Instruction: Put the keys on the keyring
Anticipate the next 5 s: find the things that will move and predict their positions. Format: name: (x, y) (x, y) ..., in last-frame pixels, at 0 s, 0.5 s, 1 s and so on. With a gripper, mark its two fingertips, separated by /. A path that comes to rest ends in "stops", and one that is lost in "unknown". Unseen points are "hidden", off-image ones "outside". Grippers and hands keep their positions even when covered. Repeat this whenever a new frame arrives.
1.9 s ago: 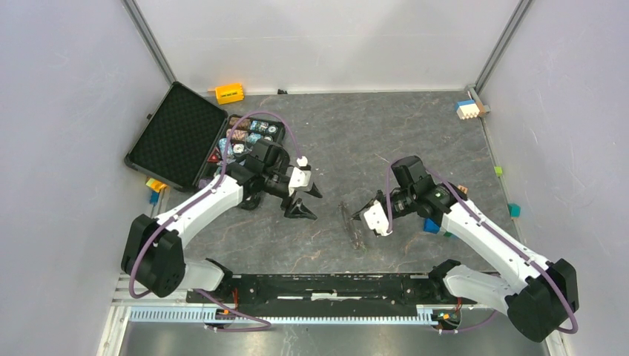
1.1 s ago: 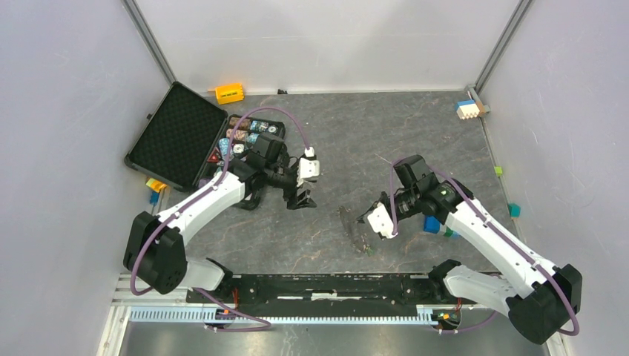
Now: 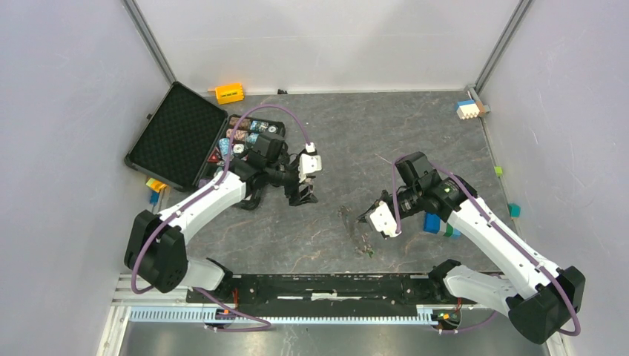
robot's left gripper: (316, 178)/(318, 200) (308, 158)/(320, 174) (300, 167)/(312, 175) (300, 177)/(309, 182) (303, 180)/(308, 183) (304, 179)/(307, 181) (302, 178)/(306, 179) (302, 180)/(307, 182) (305, 181)/(305, 181) (308, 175)/(308, 175) (312, 182)/(312, 182)

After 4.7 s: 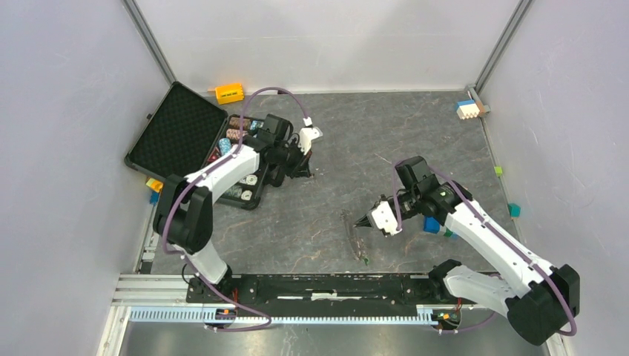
large keyring with green tag: (353, 235) (349, 231) (345, 228) (341, 223) (341, 217) (341, 219) (343, 221) (344, 222) (345, 222) (344, 223) (342, 227)
small silver key: (313, 174) hidden hidden hidden (305, 199) (307, 199) (310, 200) (310, 199) (308, 195) (316, 196) (328, 206)
robot's left gripper: (310, 175)/(310, 175) (313, 182)/(313, 182) (310, 184)/(310, 184) (307, 188)/(307, 188) (295, 185)/(300, 194) (298, 192)/(303, 198) (301, 195)/(303, 197) (302, 196)/(302, 196) (305, 192)/(305, 192) (312, 188)/(312, 188) (326, 205)/(326, 205)
robot's right gripper: (354, 224)/(354, 224) (342, 211)/(342, 211) (338, 205)/(338, 205) (341, 207)/(341, 207) (341, 207)/(341, 207) (342, 208)/(342, 208) (342, 209)/(342, 209) (342, 209)/(342, 209) (342, 210)/(342, 210) stops

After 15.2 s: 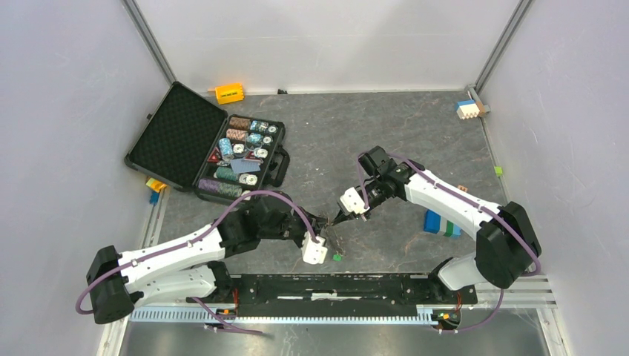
large keyring with green tag: (332, 237) (332, 236) (333, 235) (332, 233) (332, 229) (331, 224) (329, 220) stops
small silver key: (327, 225) (327, 223) (327, 223) (327, 220) (327, 217) (327, 213) (327, 209) (326, 207) (325, 207) hidden (325, 206)
robot's left gripper: (327, 221)/(327, 221) (325, 222)/(325, 222) (325, 223)/(325, 223) (325, 220)/(325, 220) (325, 217)/(325, 217) (325, 215)/(325, 215) (326, 211)/(326, 211) (327, 207)/(326, 214) (317, 188)/(318, 206) (324, 194)/(324, 201) (326, 201)/(326, 206)
robot's right gripper: (332, 223)/(332, 223) (332, 222)/(332, 222) (333, 222)/(333, 222) (332, 220)/(332, 220) (331, 215)/(331, 215) (330, 212)/(330, 212) (330, 207)/(330, 207) (329, 204)/(329, 204) stops

